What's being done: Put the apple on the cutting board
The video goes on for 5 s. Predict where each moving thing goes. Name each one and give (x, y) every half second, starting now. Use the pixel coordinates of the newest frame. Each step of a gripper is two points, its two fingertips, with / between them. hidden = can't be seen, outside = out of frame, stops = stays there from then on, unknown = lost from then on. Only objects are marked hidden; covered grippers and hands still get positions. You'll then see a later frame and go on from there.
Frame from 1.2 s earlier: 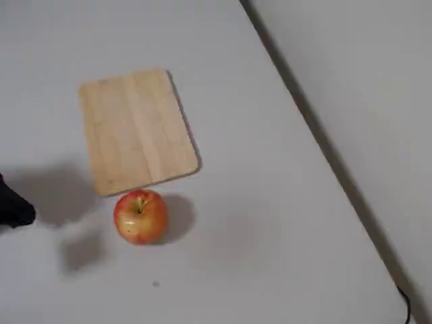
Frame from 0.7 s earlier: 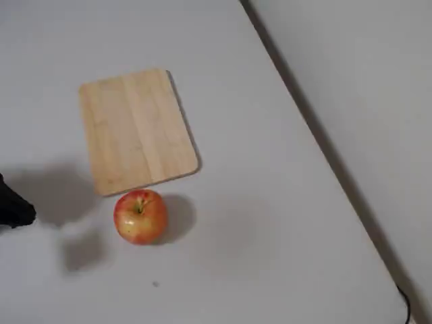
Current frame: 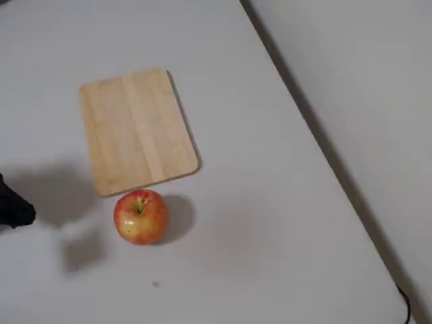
red and yellow apple: (140, 217) (140, 217) (140, 217) (140, 217) (140, 217) (141, 217) (141, 215) (140, 209) (139, 202) (135, 176) (131, 144)
black robot gripper: (31, 221)/(34, 213) (32, 219)/(36, 211) (53, 221)/(83, 200) (74, 223)/(130, 189) (95, 225)/(178, 178) (106, 226)/(183, 188) (114, 226)/(187, 196) (112, 220)/(182, 196) (110, 214)/(177, 196) (109, 191)/(170, 169) (108, 162)/(161, 135)

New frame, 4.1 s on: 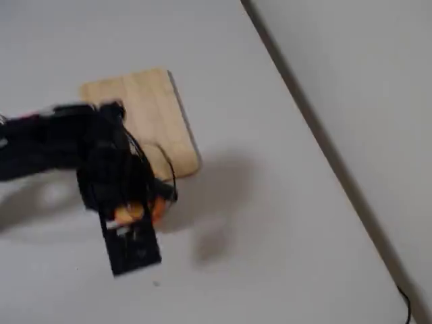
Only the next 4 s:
red and yellow apple: (138, 201) (134, 170) (130, 138) (126, 107) (129, 106) stops
black robot gripper: (110, 213)/(176, 196) (109, 185)/(168, 162) (107, 157)/(160, 128) (106, 128)/(151, 94) (111, 128)/(155, 92) (110, 132)/(159, 78) (100, 138)/(141, 94) (88, 144)/(117, 117) (78, 148)/(97, 136)

